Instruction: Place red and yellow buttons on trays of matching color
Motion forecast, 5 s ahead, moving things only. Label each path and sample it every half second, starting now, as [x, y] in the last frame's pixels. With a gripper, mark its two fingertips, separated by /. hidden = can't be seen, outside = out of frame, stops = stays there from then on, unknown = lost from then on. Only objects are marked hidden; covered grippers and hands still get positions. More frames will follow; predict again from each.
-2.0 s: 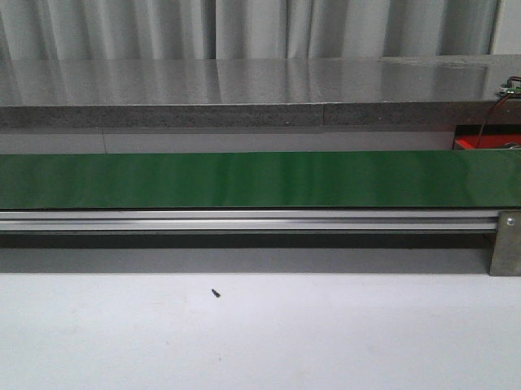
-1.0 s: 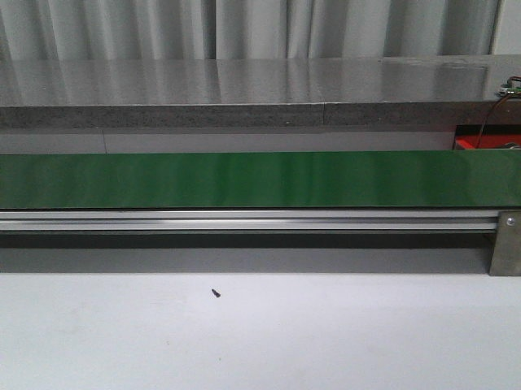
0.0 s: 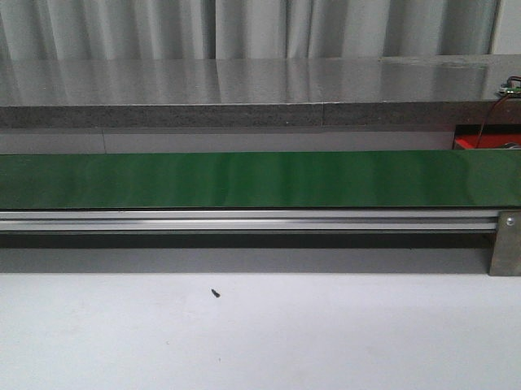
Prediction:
red mushroom push button: hidden hidden hidden hidden [12, 153] [39, 152] [70, 152] [103, 152] [135, 151] [166, 151] [197, 151]

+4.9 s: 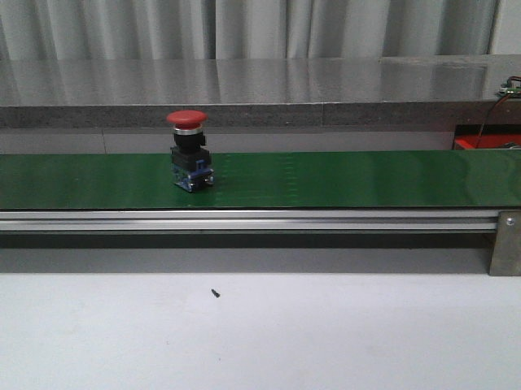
red mushroom push button: [190, 151] [223, 151] [256, 150] [291, 150] [323, 150] [356, 149] [391, 149] [428, 148] [461, 143] [478, 135] hidden
red mushroom push button: hidden hidden hidden [7, 149] [27, 148] [57, 147] [90, 147] [123, 147] [156, 146] [186, 146] [216, 145]
robot's right gripper: outside outside outside outside outside outside outside [465, 87]/outside [443, 136]/[487, 134] [493, 87]/outside outside

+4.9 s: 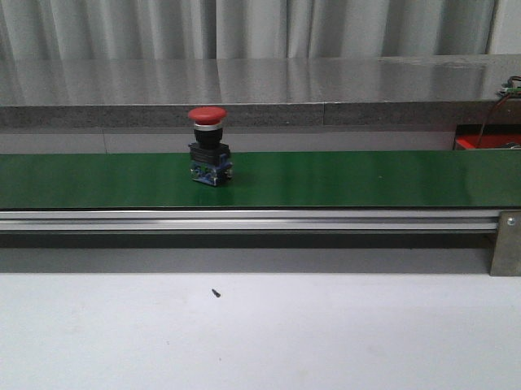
red mushroom push button: [209, 145] [242, 145] [275, 145] [309, 145] [343, 145] [378, 144] [411, 144] [445, 143] [466, 142] hidden hidden
robot's right gripper: outside outside outside outside outside [517, 36]/outside [454, 99]/[490, 95] [433, 134]/[467, 128] [455, 118]/[478, 115] outside outside

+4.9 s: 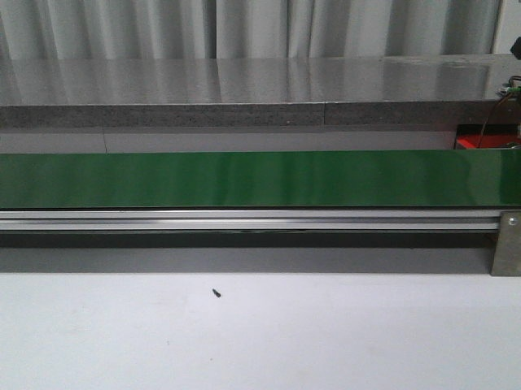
robot's right gripper: outside [515, 133]/outside [506, 138]/outside outside outside outside outside outside stops

